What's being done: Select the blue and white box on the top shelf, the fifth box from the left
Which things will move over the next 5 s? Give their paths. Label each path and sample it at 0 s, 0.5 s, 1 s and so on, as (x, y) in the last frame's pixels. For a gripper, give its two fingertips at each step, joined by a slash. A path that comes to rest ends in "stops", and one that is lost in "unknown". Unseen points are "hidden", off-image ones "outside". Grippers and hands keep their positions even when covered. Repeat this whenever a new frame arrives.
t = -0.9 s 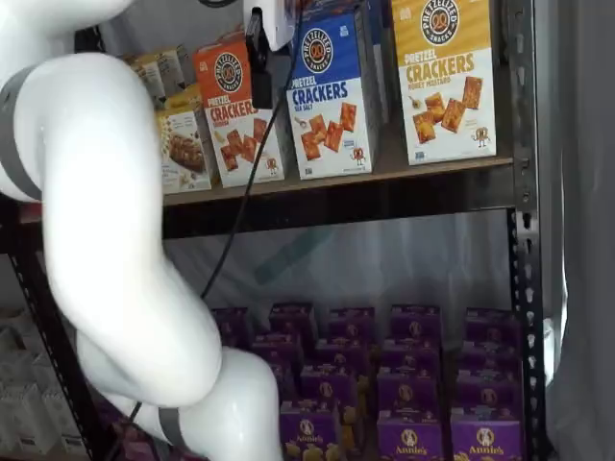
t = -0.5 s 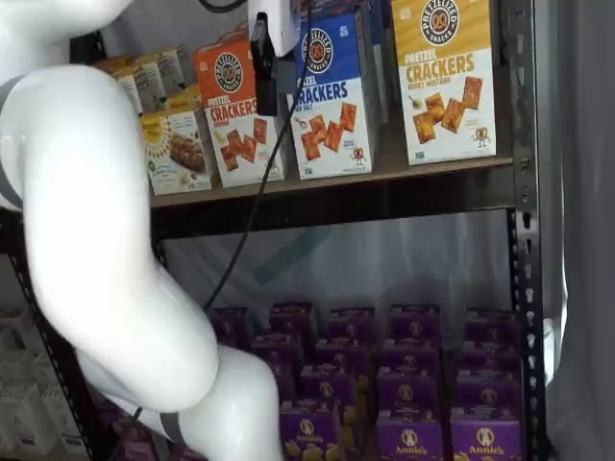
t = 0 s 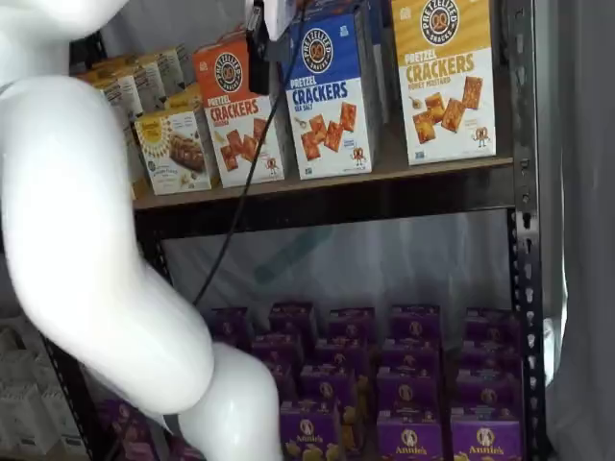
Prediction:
robot gripper: (258, 92)/(282, 62) (256, 62)/(279, 38) (267, 44)/(287, 26) (285, 43)/(303, 28) (298, 50)/(313, 36) (305, 59)/(317, 45) (303, 65)/(316, 52) (302, 69)/(314, 57) stops

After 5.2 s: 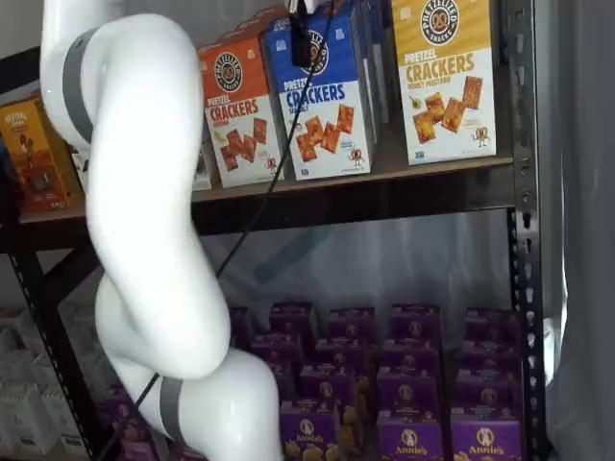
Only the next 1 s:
blue and white cracker box: (322, 94) (310, 102) (302, 120)
robot gripper: (301, 66)/(310, 57) (288, 70)/(300, 61) (278, 87)/(290, 77)

